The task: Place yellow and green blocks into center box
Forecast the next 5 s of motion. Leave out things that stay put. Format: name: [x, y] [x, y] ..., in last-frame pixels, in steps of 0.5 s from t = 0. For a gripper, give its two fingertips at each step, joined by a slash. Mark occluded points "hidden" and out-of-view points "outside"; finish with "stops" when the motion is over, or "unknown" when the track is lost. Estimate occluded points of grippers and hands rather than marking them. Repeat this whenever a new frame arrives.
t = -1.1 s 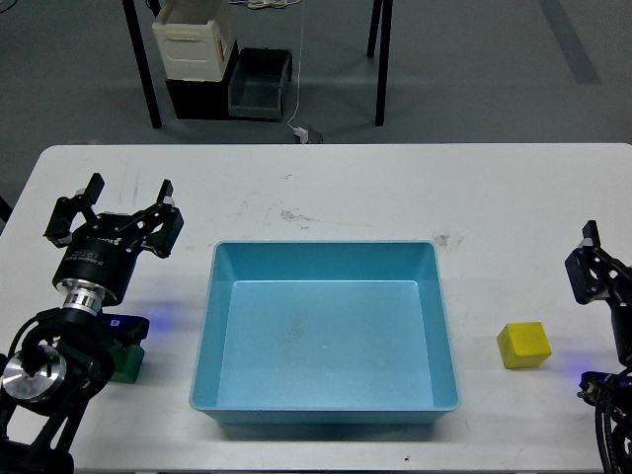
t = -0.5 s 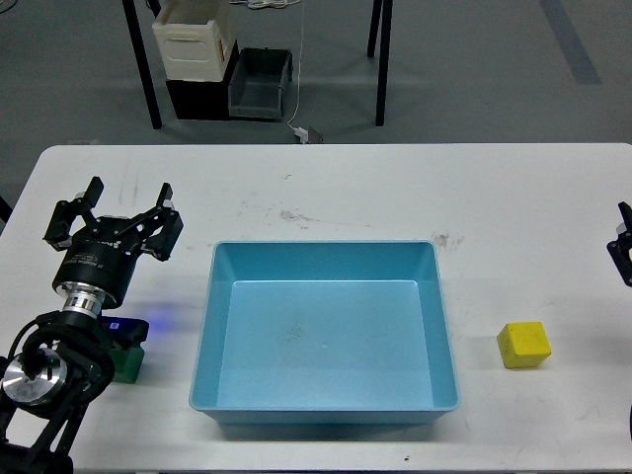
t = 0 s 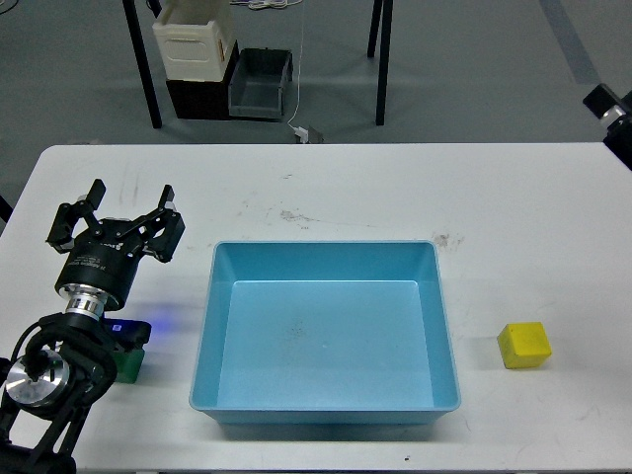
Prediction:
yellow block: [523, 345] [523, 345] [523, 345] [523, 345] [523, 345] [522, 331] [496, 226] [378, 273] [334, 320] [322, 319] [322, 319]
robot's left gripper: [108, 182]/[171, 189] [108, 186]/[171, 193] [107, 189]/[170, 195] [103, 188]/[165, 193] [103, 188]/[165, 193] [102, 188]/[164, 193] [92, 187]/[155, 191] [71, 180]/[136, 182] [33, 175]/[101, 180] outside/[33, 123] outside
robot's right gripper: [585, 101]/[619, 97] [551, 257]/[584, 216] [515, 336]/[531, 284] [494, 356]/[506, 306] [514, 369]/[523, 320] [520, 353]/[522, 345] [502, 205]/[502, 205] [379, 273]/[379, 271] [330, 328]/[340, 273] [248, 192]/[281, 152] [388, 94]/[387, 131]

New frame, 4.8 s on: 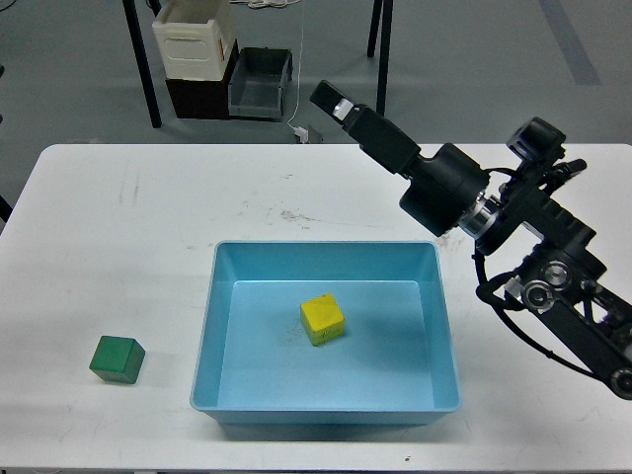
green block: [117, 359] [117, 359] [117, 359] [117, 359] [117, 359] [118, 359] [114, 357] [108, 321] [132, 231] [243, 261] [280, 291]
robot's left gripper: outside outside/[6, 73] [94, 245]/[54, 226] [82, 339]/[47, 301] [91, 368]/[58, 331] [122, 380]/[91, 345] [132, 343]/[111, 320] [121, 333]/[114, 326] [133, 200]/[125, 193] [267, 217]/[261, 205] [300, 323]/[292, 283]
robot's right gripper: [317, 89]/[335, 107] [555, 138]/[519, 183] outside outside outside outside outside outside outside outside outside/[628, 265]

